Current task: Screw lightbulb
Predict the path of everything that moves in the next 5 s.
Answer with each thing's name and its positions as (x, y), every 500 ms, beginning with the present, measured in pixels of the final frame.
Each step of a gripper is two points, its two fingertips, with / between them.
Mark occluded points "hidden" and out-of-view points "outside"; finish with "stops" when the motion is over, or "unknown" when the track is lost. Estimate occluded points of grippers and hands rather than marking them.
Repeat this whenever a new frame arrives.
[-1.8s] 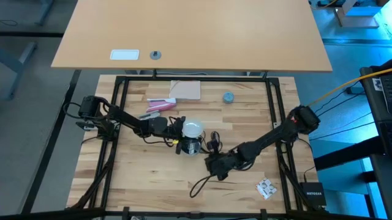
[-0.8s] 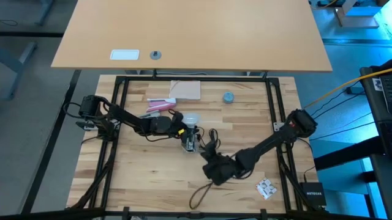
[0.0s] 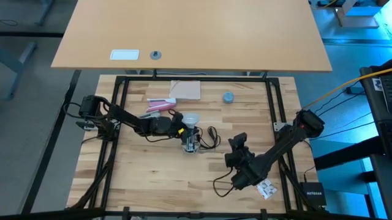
white light bulb: (190, 120) (190, 120) (191, 120) (191, 120) (191, 121) (192, 124) (191, 132) (182, 135) (173, 139) (167, 139) (161, 138)
chrome lamp base with black cord: (191, 142) (191, 142) (191, 142) (191, 143) (191, 143) (193, 145) (195, 150) (191, 150) (187, 150) (183, 153) (180, 153)
robot's left gripper: (197, 128)/(199, 130) (197, 128)/(199, 130) (197, 128)/(199, 130) (199, 127)/(200, 129) (199, 129)/(200, 131) (200, 134)/(200, 139) (199, 144)/(197, 149) (196, 148)/(192, 154) (187, 148)/(182, 154) (181, 151)/(175, 156) (175, 153)/(168, 158)
robot's right gripper: (229, 140)/(229, 140) (215, 143)/(215, 139) (197, 157)/(194, 149) (195, 156)/(193, 150) (193, 153)/(192, 150) (195, 153)/(194, 151) (201, 157)/(199, 155) (197, 155)/(195, 153) (192, 156)/(190, 155) (190, 157)/(188, 156) (189, 151)/(188, 150)

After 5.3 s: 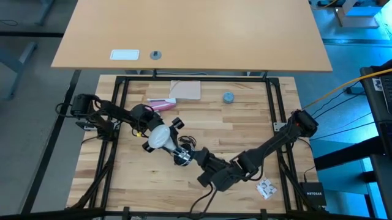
white light bulb: (161, 137) (162, 136) (162, 139) (163, 141) (167, 137) (175, 121) (180, 105) (181, 99) (180, 96) stops
chrome lamp base with black cord: (181, 153) (181, 153) (179, 154) (178, 155) (180, 152) (186, 139) (192, 127) (193, 121) (193, 118) stops
robot's left gripper: (175, 153)/(168, 158) (175, 152)/(169, 157) (179, 148)/(173, 153) (177, 152)/(171, 158) (180, 150)/(173, 155) (192, 127)/(188, 133) (195, 108)/(193, 112) (196, 103)/(195, 105) stops
robot's right gripper: (188, 147)/(188, 146) (189, 142)/(189, 140) (193, 134)/(193, 132) (191, 120)/(191, 119) (198, 125)/(198, 125) (204, 146)/(203, 146) (202, 143)/(200, 140) (201, 136)/(200, 132) (198, 129)/(197, 125) (198, 124)/(198, 123) (202, 120)/(202, 120)

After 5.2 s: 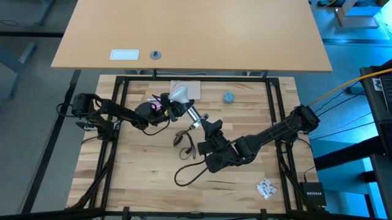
white light bulb: (179, 95) (177, 97) (174, 105) (172, 116) (170, 128) (172, 136) (186, 131) (190, 124) (195, 119) (201, 117) (200, 115)
chrome lamp base with black cord: (195, 116) (192, 117) (192, 119) (189, 128) (183, 140) (179, 149) (184, 146) (187, 138) (192, 137) (198, 139) (199, 137)
robot's left gripper: (195, 102)/(194, 104) (193, 101)/(192, 104) (192, 111)/(189, 117) (189, 127)/(185, 133) (185, 137)/(179, 143) (187, 144)/(181, 149) (197, 136)/(195, 141) (198, 131)/(197, 136) (200, 125)/(201, 130) (208, 123)/(209, 126) (207, 121)/(209, 124)
robot's right gripper: (201, 120)/(201, 120) (197, 127)/(197, 127) (200, 123)/(200, 123) (205, 120)/(205, 120) (208, 117)/(208, 117) (214, 134)/(214, 133) (232, 134)/(232, 134) (242, 132)/(241, 132) (230, 134)/(230, 133) (220, 145)/(221, 138) (206, 152)/(206, 146)

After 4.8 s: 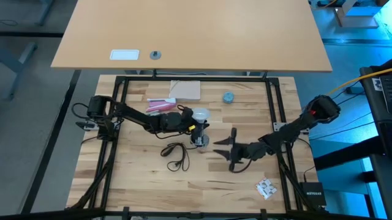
white light bulb: (200, 115) (201, 115) (201, 116) (202, 118) (202, 124) (202, 131) (202, 133) (202, 133) (202, 133) (198, 143) (198, 145)
chrome lamp base with black cord: (199, 137) (199, 137) (200, 138) (199, 139) (199, 142) (201, 146) (203, 147) (204, 145) (205, 145) (200, 155) (199, 158)
robot's left gripper: (207, 121)/(209, 124) (207, 121)/(209, 125) (208, 124)/(210, 127) (209, 124)/(210, 128) (210, 130)/(210, 135) (208, 140)/(207, 145) (208, 140)/(206, 146) (208, 141)/(206, 147) (208, 142)/(206, 147) (208, 142)/(206, 147) (206, 149)/(203, 154)
robot's right gripper: (213, 150)/(214, 143) (198, 152)/(197, 146) (194, 151)/(193, 146) (194, 150)/(194, 149) (196, 153)/(196, 153) (202, 160)/(202, 160) (208, 159)/(208, 159) (212, 154)/(212, 154) (215, 147)/(214, 147) (219, 143)/(219, 143) (222, 133)/(222, 133)

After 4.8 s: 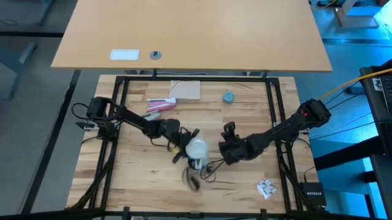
white light bulb: (197, 149) (200, 139) (202, 133) (202, 131) (202, 130) (202, 134) (201, 140) (200, 145) (199, 148) (197, 150) (198, 156)
chrome lamp base with black cord: (197, 161) (201, 152) (201, 144) (200, 140) (200, 140) (199, 142) (199, 146) (197, 150) (196, 153) (195, 155) (194, 158)
robot's left gripper: (205, 149)/(202, 154) (207, 147)/(204, 152) (204, 135)/(204, 140) (205, 131)/(204, 137) (205, 132)/(205, 137) (204, 135)/(204, 141) (203, 143)/(202, 150) (202, 150)/(200, 156) (202, 152)/(200, 158) (200, 158)/(197, 163) (199, 164)/(195, 169)
robot's right gripper: (221, 135)/(221, 135) (223, 138)/(223, 138) (217, 148)/(217, 148) (211, 150)/(211, 146) (208, 154)/(207, 150) (209, 150)/(208, 149) (211, 145)/(211, 145) (211, 141)/(211, 141) (210, 137)/(210, 137) (206, 138)/(206, 138) (200, 139)/(200, 139)

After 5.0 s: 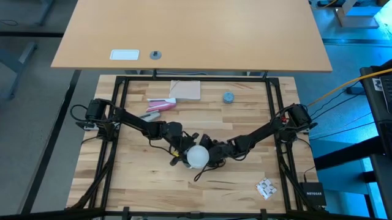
white light bulb: (198, 156) (198, 157) (197, 157) (197, 154) (198, 149) (199, 149) (199, 154) (201, 144) (202, 138) stops
chrome lamp base with black cord: (194, 158) (193, 158) (192, 160) (193, 161) (195, 159) (194, 159) (190, 163) (197, 155) (201, 149) (200, 147) (200, 145)
robot's left gripper: (199, 164)/(195, 169) (199, 163)/(195, 168) (201, 160)/(197, 165) (202, 158)/(199, 163) (204, 150)/(201, 156) (204, 152)/(201, 158) (200, 163)/(197, 168) (203, 156)/(201, 161) (206, 140)/(206, 146) (205, 139)/(205, 144) (203, 137)/(204, 146)
robot's right gripper: (200, 139)/(200, 139) (199, 141)/(198, 141) (201, 143)/(198, 140) (212, 148)/(209, 143) (218, 170)/(215, 165) (216, 166)/(213, 161) (212, 146)/(209, 143) (221, 147)/(218, 143) (241, 153)/(238, 149) (242, 149)/(240, 145) (238, 151)/(236, 146)

